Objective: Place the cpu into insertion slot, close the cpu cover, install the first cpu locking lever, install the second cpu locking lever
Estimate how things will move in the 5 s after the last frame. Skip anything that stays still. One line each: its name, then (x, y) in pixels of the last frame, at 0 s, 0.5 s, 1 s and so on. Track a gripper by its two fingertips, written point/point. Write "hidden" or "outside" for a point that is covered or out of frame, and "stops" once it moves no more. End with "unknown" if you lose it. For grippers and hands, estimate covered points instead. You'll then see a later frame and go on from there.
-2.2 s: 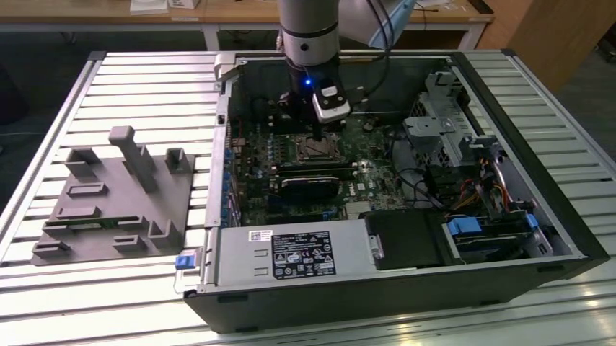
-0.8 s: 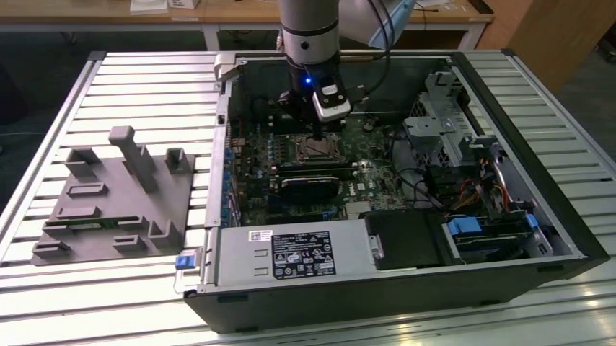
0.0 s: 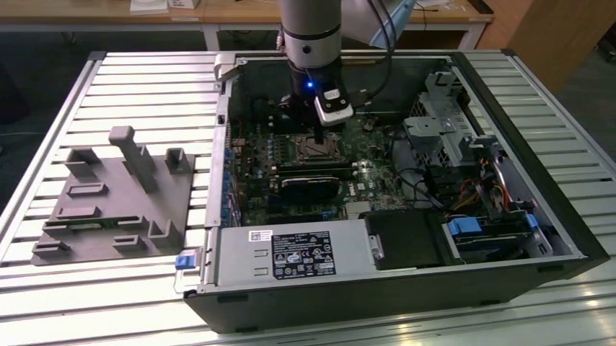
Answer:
gripper: (320, 144)/(320, 144) (323, 147)/(323, 147) (326, 150)/(325, 150) (327, 153)/(327, 153) (328, 156)/(328, 156) (327, 157)/(327, 157) (326, 157)/(326, 157) (323, 158)/(323, 158) (318, 158)/(318, 158) (314, 160)/(314, 160) (312, 162)/(311, 162)

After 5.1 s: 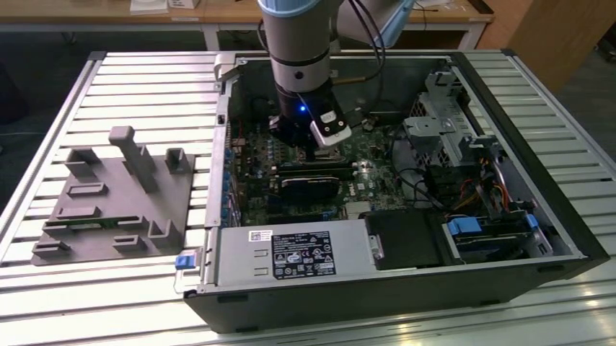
gripper: (311, 162)/(311, 162) (310, 162)/(310, 162) (310, 163)/(309, 163) (308, 163)/(307, 163) (305, 163)/(305, 163) (303, 164)/(303, 164) (301, 164)/(300, 164) stops

